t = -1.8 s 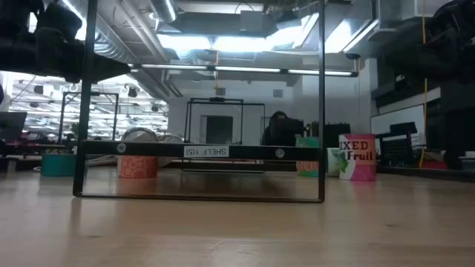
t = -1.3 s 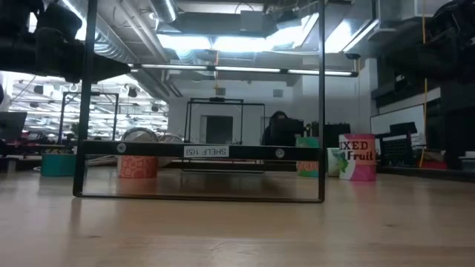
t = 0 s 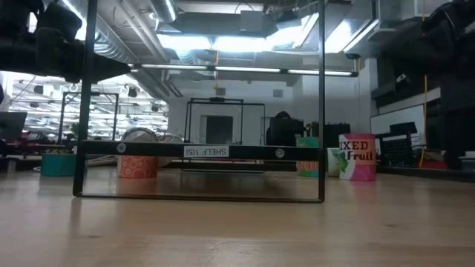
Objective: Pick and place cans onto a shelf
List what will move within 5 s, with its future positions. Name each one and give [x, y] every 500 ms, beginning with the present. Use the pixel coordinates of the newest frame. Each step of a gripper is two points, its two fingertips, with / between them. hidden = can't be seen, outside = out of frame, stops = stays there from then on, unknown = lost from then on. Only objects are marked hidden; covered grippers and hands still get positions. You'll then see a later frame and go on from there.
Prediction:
green and orange chicken can: [309, 156] [309, 156] [309, 156] [309, 156] [309, 156] [309, 156] [310, 156] [311, 156] [298, 135] [286, 115] [269, 89]
robot's right gripper: [385, 48]/[379, 54] outside/[379, 16] [347, 8]/[346, 19] [310, 60]/[314, 65] [302, 113]/[307, 114] [303, 137]/[307, 136] [305, 142]/[308, 141] [306, 141]/[306, 141] [306, 141]/[306, 141] [292, 117]/[292, 117] [267, 61]/[267, 61]

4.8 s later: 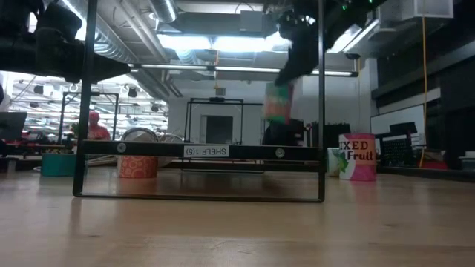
green and orange chicken can: [278, 103] [255, 67] [246, 114] [243, 133] stops
robot's right gripper: [276, 83]/[276, 83] [258, 48]/[258, 48] [247, 96]/[247, 97] [243, 115]/[243, 115] [243, 116]/[243, 116] [243, 116]/[243, 116] [243, 116]/[243, 117] [243, 115]/[243, 117] [243, 115]/[243, 117] [246, 101]/[246, 104] [264, 61]/[263, 65]

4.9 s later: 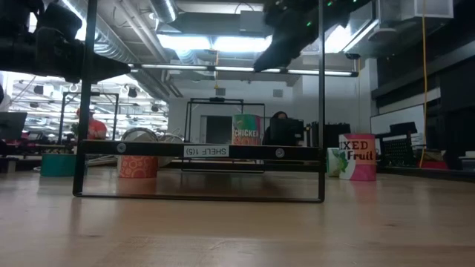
robot's left gripper: [129, 69]/[127, 68] [129, 69]/[127, 68] [129, 69]/[127, 68] [128, 65]/[127, 61] [126, 39]/[124, 34] [140, 44]/[138, 40] [158, 33]/[156, 29] [165, 52]/[162, 50] [127, 119]/[122, 119] [124, 144]/[118, 146] [126, 145]/[123, 146]
robot's right gripper: [256, 66]/[256, 70] [293, 50]/[290, 55] [305, 85]/[302, 90] [309, 106]/[306, 110] [306, 103]/[304, 107] stops

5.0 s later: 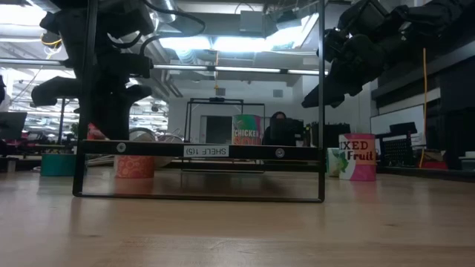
orange patterned Saucy can: [134, 159] [135, 156] [173, 99] [187, 97] [194, 127] [196, 138] [197, 141] stops
robot's left gripper: [126, 145]/[123, 146] [129, 141]/[129, 141] [171, 84]/[171, 83] [193, 77]/[193, 77] [199, 117]/[199, 117] [203, 125]/[204, 124] [203, 125]/[205, 124] [221, 103]/[223, 102] [218, 76]/[219, 76] [189, 93]/[184, 94] [189, 110]/[183, 113]

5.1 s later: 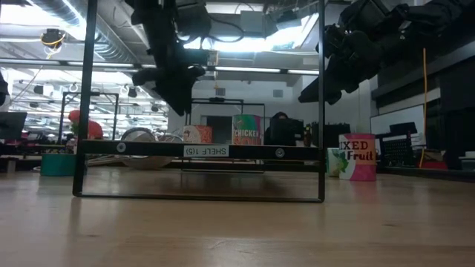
robot's left gripper: [189, 113]/[182, 115] [194, 126]/[187, 128] [196, 131]/[195, 132] [201, 129]/[200, 129] [208, 124]/[208, 124] [204, 124]/[204, 124] [204, 124]/[204, 124] [204, 124]/[205, 124] [210, 120]/[212, 120] [207, 97]/[210, 96] [170, 77]/[172, 76]

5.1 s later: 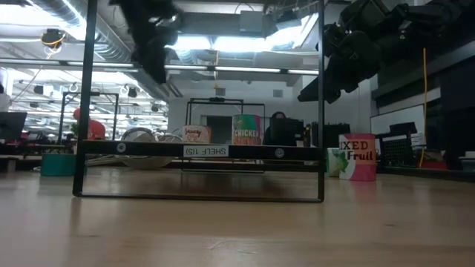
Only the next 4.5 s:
small beige can: hidden hidden hidden hidden hidden hidden hidden hidden [154, 118] [167, 103]
robot's left gripper: [161, 82]/[164, 81] [150, 118]/[154, 116] [145, 125]/[150, 124] [146, 139]/[150, 138] [146, 140]/[150, 139] [148, 139]/[148, 139] [148, 139]/[148, 139] [152, 127]/[152, 127] [157, 105]/[157, 105] [168, 88]/[168, 88]

